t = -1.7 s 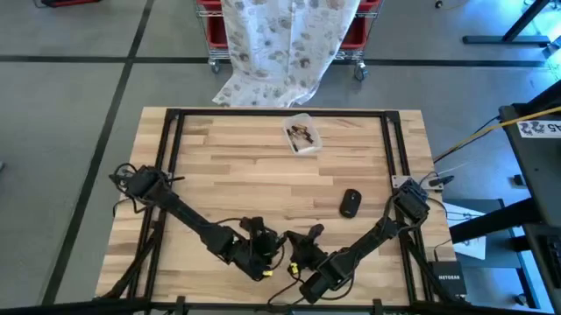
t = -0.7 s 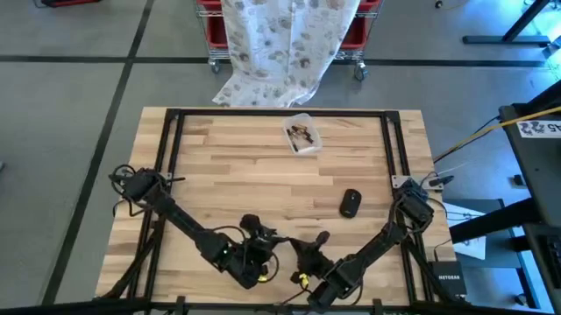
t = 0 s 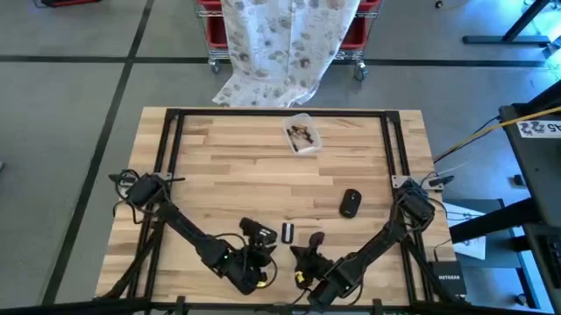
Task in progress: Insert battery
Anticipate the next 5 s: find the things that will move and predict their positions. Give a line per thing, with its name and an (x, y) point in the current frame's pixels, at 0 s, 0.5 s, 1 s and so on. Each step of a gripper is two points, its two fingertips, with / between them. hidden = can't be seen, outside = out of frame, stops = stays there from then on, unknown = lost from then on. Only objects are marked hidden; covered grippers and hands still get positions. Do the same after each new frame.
black battery cover with white label: (288, 233) (290, 230) (292, 228) (293, 228) (293, 229) (297, 229) (299, 228) (301, 228) (305, 227) (308, 227) (303, 233)
left gripper: (273, 238)/(276, 247) (262, 237)/(266, 243) (254, 235)/(258, 241) stops
right gripper: (292, 245)/(289, 249) (294, 231)/(288, 233) (300, 227)/(292, 227) (306, 231)/(297, 236) (303, 219)/(292, 227) (302, 220)/(295, 220) (304, 220)/(297, 220) (306, 220)/(298, 221) (309, 222)/(302, 224) (313, 224)/(307, 228) (308, 230)/(302, 235)

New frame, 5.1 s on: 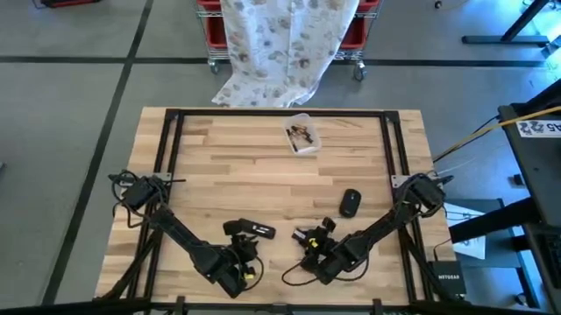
black battery cover with white label: (300, 235) (295, 242) (288, 243) (287, 244) (286, 245) (286, 245) (286, 245) (286, 245) (286, 245) (279, 242) (272, 238)
left gripper: (256, 235)/(259, 241) (266, 244)/(267, 250) (260, 241)/(263, 247) (266, 240)/(269, 250) (271, 240)/(275, 252) (278, 240)/(280, 250) (282, 240)/(284, 248) (283, 239)/(285, 246) (282, 239)/(285, 246) (272, 237)/(276, 245) (262, 235)/(267, 244)
right gripper: (304, 232)/(299, 238) (299, 238)/(295, 245) (292, 240)/(289, 246) (291, 241)/(289, 247) (291, 242)/(288, 249) (291, 242)/(288, 249) (291, 242)/(288, 249) (291, 241)/(288, 248) (290, 239)/(288, 245) (284, 237)/(282, 242) (277, 235)/(276, 240)

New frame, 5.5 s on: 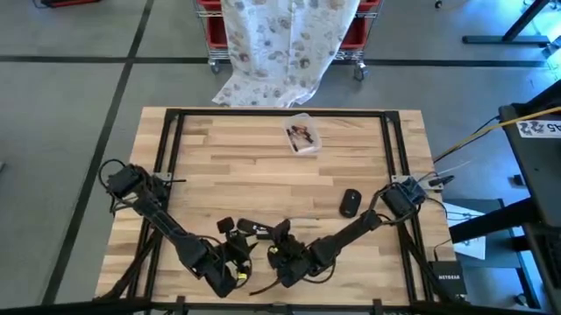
black remote control: (256, 228) (256, 228) (256, 228) (256, 228) (256, 228) (256, 228) (256, 228) (254, 234) (237, 270) hidden hidden
black battery cover with white label: (266, 234) (264, 234) (265, 233) (264, 232) (266, 229) (270, 225) (271, 224) (270, 230) (270, 242) (276, 241) (272, 233)
left gripper: (252, 233)/(259, 242) (252, 233)/(259, 243) (252, 234)/(259, 244) (252, 234)/(258, 245) (252, 234)/(258, 245) (252, 234)/(258, 245) (252, 234)/(258, 245) (253, 234)/(258, 244) (255, 234)/(258, 243) (225, 243)/(228, 250) (215, 245)/(217, 254)
right gripper: (271, 233)/(270, 237) (269, 232)/(269, 236) (270, 231)/(269, 236) (269, 230)/(269, 234) (272, 227)/(271, 231) (275, 221)/(274, 226) (275, 219)/(274, 224) (274, 226)/(273, 231) (274, 238)/(274, 243) (281, 237)/(281, 242) (278, 229)/(277, 234)

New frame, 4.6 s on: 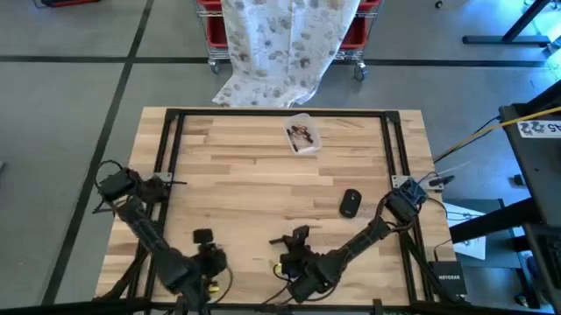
black battery cover with white label: (278, 241) (271, 231) (274, 227) (297, 200) (306, 203) (317, 203) (331, 200) (334, 186) (335, 165) (337, 154) (347, 150)
left gripper: (217, 246)/(221, 251) (214, 245)/(216, 255) (211, 240)/(215, 249) (221, 225)/(226, 233) (227, 219)/(231, 226) (228, 207)/(230, 213) (219, 188)/(220, 191) (214, 176)/(214, 179) stops
right gripper: (283, 236)/(282, 242) (276, 227)/(275, 232) (280, 224)/(279, 228) (302, 198)/(302, 202) (312, 200)/(311, 205) (322, 200)/(323, 205) (334, 198)/(336, 202) (337, 184)/(338, 188) (337, 165)/(337, 170) (338, 156)/(338, 160) (345, 151)/(344, 156)

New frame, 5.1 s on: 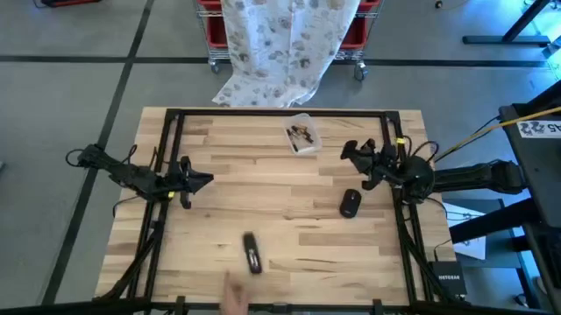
black remote control: (252, 253) (245, 240) (245, 240) (245, 240) (245, 240) (245, 240) (246, 240) (249, 240) (259, 244) stops
black battery cover with white label: (349, 149) (323, 165) (285, 194) (265, 224) (262, 234) (263, 233) (264, 231) (267, 228) (273, 220) (274, 221) (272, 224)
left gripper: (214, 176)/(214, 179) (214, 176)/(214, 179) (213, 172)/(213, 175) (215, 173)/(215, 176) (225, 204)/(225, 207) (230, 212)/(229, 215) (244, 235)/(241, 240) (256, 241)/(251, 250) (260, 236)/(257, 245) (246, 234)/(245, 241) (251, 234)/(249, 240)
right gripper: (347, 151)/(345, 155) (324, 166)/(323, 170) (288, 193)/(288, 197) (270, 221)/(269, 225) (268, 230)/(267, 234) (268, 230)/(268, 234) (270, 228)/(269, 232) (273, 224)/(273, 230) (278, 218)/(277, 222) stops

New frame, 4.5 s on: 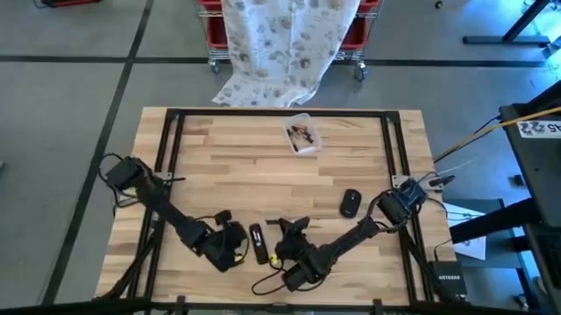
black battery cover with white label: (274, 221) (272, 224) (270, 227) (269, 230) (270, 230) (271, 231) (271, 228) (266, 234) stops
left gripper: (246, 234)/(245, 241) (251, 234)/(249, 240) (256, 234)/(254, 239) (261, 234)/(258, 239) (265, 232)/(262, 238) (269, 230)/(266, 237) (265, 226)/(263, 234) (259, 234)/(260, 240) (259, 230)/(260, 235) stops
right gripper: (280, 219)/(279, 223) (278, 221)/(277, 226) (276, 223)/(275, 229) (276, 226)/(274, 231) (277, 228)/(275, 234) (278, 231)/(277, 236) (295, 231)/(294, 243) (286, 236)/(284, 247) (274, 228)/(275, 234) (273, 225)/(274, 231) (271, 224)/(272, 230)

